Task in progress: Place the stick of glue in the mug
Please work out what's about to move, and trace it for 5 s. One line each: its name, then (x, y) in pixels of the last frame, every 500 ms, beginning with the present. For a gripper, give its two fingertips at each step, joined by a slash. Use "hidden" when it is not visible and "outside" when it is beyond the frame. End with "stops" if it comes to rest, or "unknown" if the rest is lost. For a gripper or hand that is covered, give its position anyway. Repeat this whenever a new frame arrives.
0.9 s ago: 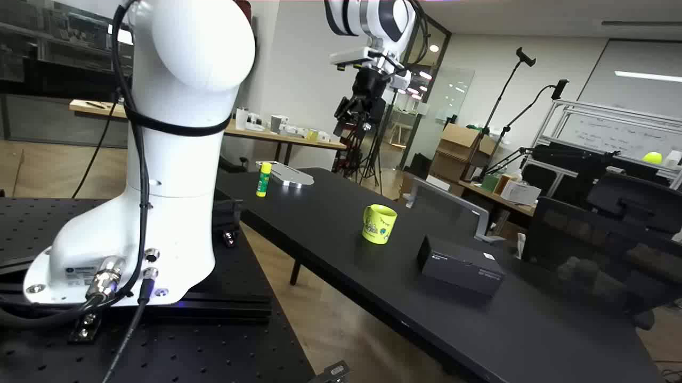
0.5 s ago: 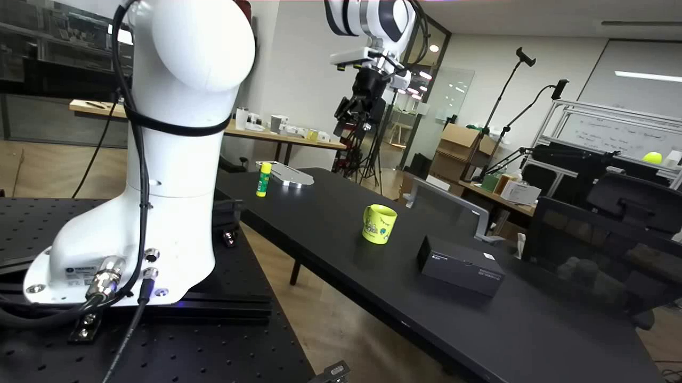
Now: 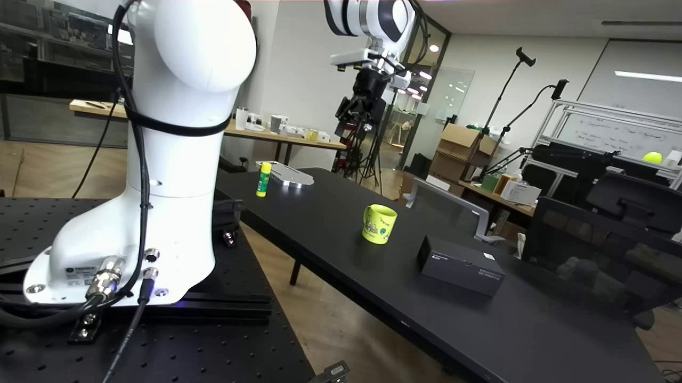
green and yellow glue stick: (263, 180) (263, 180) (263, 180) (263, 180) (263, 180) (263, 180) (263, 180) (263, 180) (263, 180) (264, 178) (275, 172)
black robot gripper: (337, 134)/(359, 140) (332, 135)/(355, 140) (306, 135)/(329, 141) (284, 137)/(307, 143) (274, 142)/(297, 148) (263, 147)/(287, 153) (257, 153)/(281, 159) (257, 161)/(279, 167) (257, 167)/(275, 173) (261, 166)/(271, 169) (272, 159)/(282, 162)

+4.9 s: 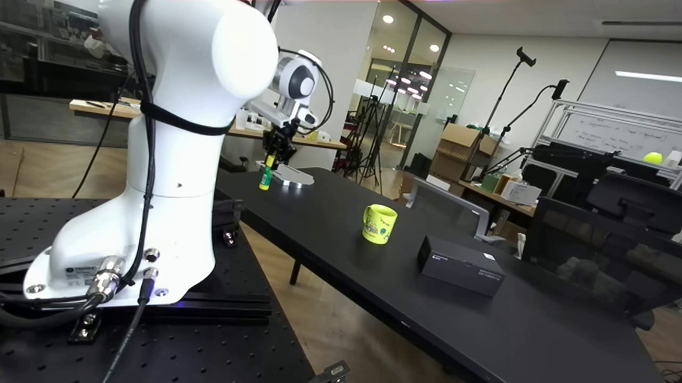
green and yellow glue stick: (267, 172) (322, 170) (376, 167) (398, 170) (417, 173) (404, 174) (390, 185) (389, 195) (387, 200) (381, 204) (379, 210)
black robot gripper: (265, 160)/(275, 163) (317, 155)/(328, 156) (369, 150)/(382, 150) (391, 153)/(404, 153) (409, 155)/(422, 156) (396, 159)/(409, 160) (385, 173)/(396, 174) (385, 183)/(396, 186) (384, 189)/(394, 192) (379, 192)/(389, 195) (377, 191)/(392, 196)

